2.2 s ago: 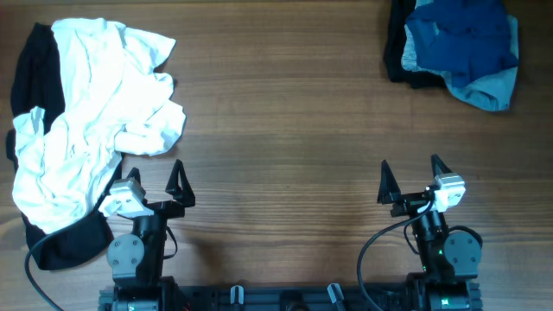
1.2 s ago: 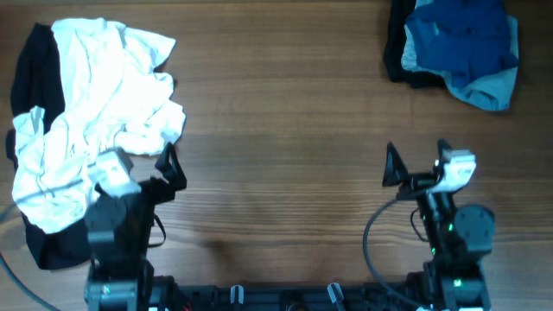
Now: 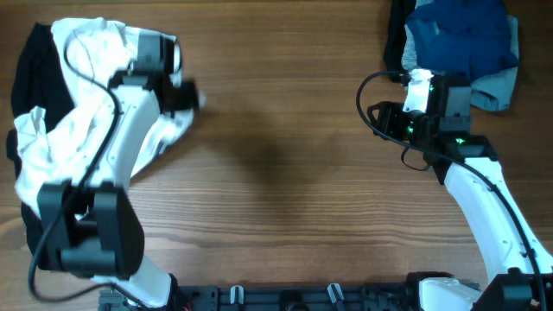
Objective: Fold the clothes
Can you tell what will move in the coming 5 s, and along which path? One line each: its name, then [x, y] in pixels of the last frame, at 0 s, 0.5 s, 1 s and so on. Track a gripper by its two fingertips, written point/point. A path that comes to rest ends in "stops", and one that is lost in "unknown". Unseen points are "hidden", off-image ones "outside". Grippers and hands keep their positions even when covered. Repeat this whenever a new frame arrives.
white t-shirt with black logo: [99, 113] [203, 83] [254, 82] [252, 115] [239, 157] [254, 134] [254, 136] [254, 136] [254, 136] [249, 136] [245, 135]
robot's left gripper: [185, 104]/[185, 104] outside outside outside [137, 72]/[138, 72] [203, 7]/[225, 3] [166, 124]/[212, 111] [138, 127]/[154, 117] [152, 121]/[163, 113] [102, 77]/[102, 77] [132, 159]/[170, 139]
robot's right gripper: [370, 110]/[392, 111] [324, 112]/[348, 102] [273, 117]/[295, 103] [375, 79]/[376, 79] [407, 120]/[408, 120] [361, 75]/[376, 75] [366, 105]/[403, 109] [368, 107]/[402, 111] [369, 107]/[402, 111] [368, 101]/[399, 104] [363, 143]/[396, 153]

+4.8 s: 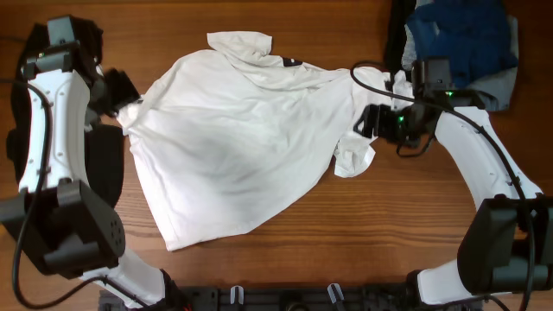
white t-shirt with black logo: [245, 135] [245, 135] [245, 134] [244, 132] [243, 130] [243, 130] [244, 128] [274, 97] [285, 80] [297, 51] [306, 26]
robot's left gripper: [103, 116]/[133, 100] [180, 216]/[202, 200] [197, 262]/[217, 245] [186, 234]/[199, 214] [176, 238]/[188, 219] [183, 231]/[183, 231] [170, 211]/[170, 211] [156, 159]/[157, 159] [68, 29]/[68, 29] outside outside
robot's right gripper: [356, 129]/[384, 136] [363, 143]/[397, 154] [363, 140]/[397, 150] [362, 136]/[397, 146] [362, 136]/[397, 144] [362, 140]/[397, 149] [350, 156]/[364, 160] [414, 98]/[415, 98] [537, 21]/[537, 21] outside outside

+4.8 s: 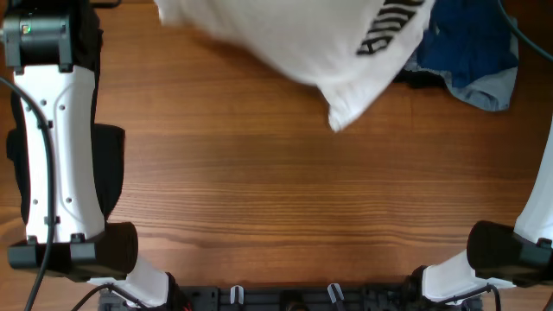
white t-shirt with black logo: [311, 26] [298, 26] [289, 86] [317, 52] [317, 25] [268, 76] [267, 93] [267, 109] [266, 119] stops
robot's left gripper: outside [132, 9]/[132, 9] [2, 15]/[2, 15] outside outside [131, 110]/[131, 109] [146, 202]/[146, 201] [147, 194]/[147, 194] [132, 168]/[148, 148] [109, 66]/[152, 48] [108, 99]/[137, 80]
robot's right gripper: outside outside outside outside outside [410, 65]/[410, 65] [406, 187]/[406, 187] [386, 124]/[386, 124] [352, 104]/[380, 106] [351, 41]/[394, 31] [345, 56]/[384, 48]

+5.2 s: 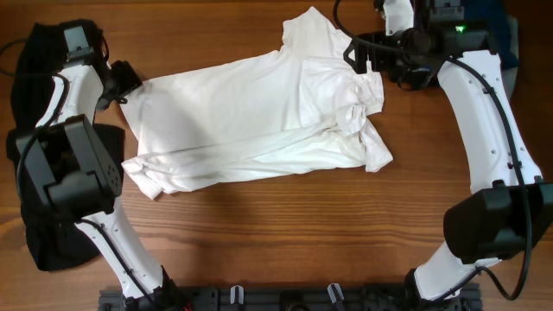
white t-shirt with black logo: [266, 119] [266, 119] [264, 121] [264, 121] [264, 121] [264, 121] [264, 121] [264, 125] [264, 135] [264, 145] [269, 143]
robot's left gripper: [112, 98]/[136, 83] [135, 96]/[135, 96] [129, 83]/[129, 83] [131, 83]/[131, 83] [131, 86]/[131, 86] [131, 86]/[131, 86] [131, 86]/[131, 86] [131, 85]/[131, 85] [125, 115]/[125, 115] [107, 148]/[108, 147] [137, 178]/[162, 167]
robot's right gripper: [345, 56]/[383, 49] [349, 26]/[380, 20] [321, 33]/[346, 31] [336, 43]/[337, 43] [298, 25]/[333, 11] [290, 36]/[314, 26] [306, 37]/[315, 34] [320, 36]/[320, 36] [350, 73]/[350, 73] [360, 117]/[360, 117] [348, 104]/[356, 104]

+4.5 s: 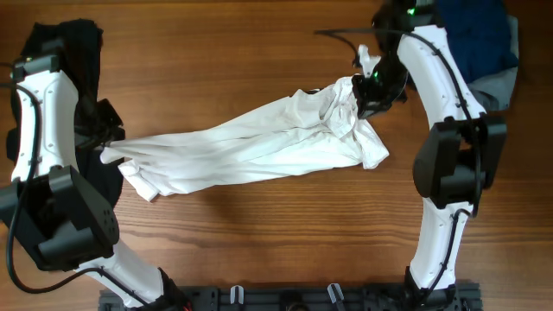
white t-shirt with black logo: [264, 145] [269, 143] [274, 140] [276, 138] [273, 136] [273, 136] [244, 134] [259, 134] [264, 134] [263, 134] [288, 126]
robot's left gripper: [107, 148]/[108, 147] [137, 178]/[162, 167] [147, 176]/[174, 161] [148, 131]/[178, 119] [117, 117]/[155, 106] [144, 139]/[174, 128] [115, 128]/[115, 128] [210, 121]/[215, 121] [203, 125]/[242, 123] [123, 114]/[168, 101] [122, 113]/[168, 100]
robot's right gripper: [360, 117]/[360, 117] [348, 104]/[356, 104] [342, 103]/[359, 103] [341, 102]/[360, 102] [341, 102]/[360, 102] [338, 99]/[361, 100] [330, 97]/[361, 101] [329, 97]/[360, 101] [327, 108]/[359, 112] [300, 115]/[321, 129] [341, 124]/[342, 124]

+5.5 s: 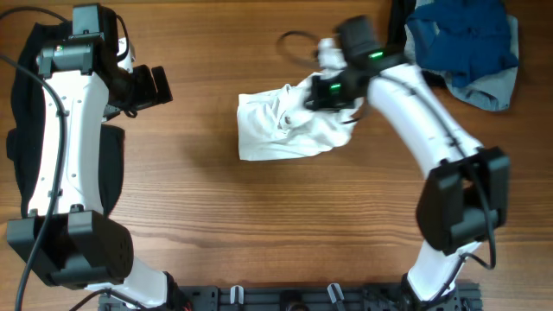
white t-shirt with black logo: [295, 121] [269, 128] [269, 128] [269, 128] [269, 128] [264, 126] [262, 126] [237, 129] [229, 124] [240, 125] [294, 126]
robot's left gripper: [122, 110]/[167, 97] [122, 109]/[167, 97] [122, 108]/[167, 95] [122, 108]/[167, 95] [122, 106]/[167, 93] [98, 101]/[142, 84] stops
robot's right gripper: [304, 105]/[305, 105] [224, 118]/[257, 109] [287, 110]/[322, 108] [277, 117]/[288, 116] [273, 93]/[274, 93] [197, 104]/[228, 92] [235, 112]/[265, 102] [200, 109]/[204, 108] [252, 122]/[286, 118] [287, 134]/[287, 133] [338, 88]/[362, 86]

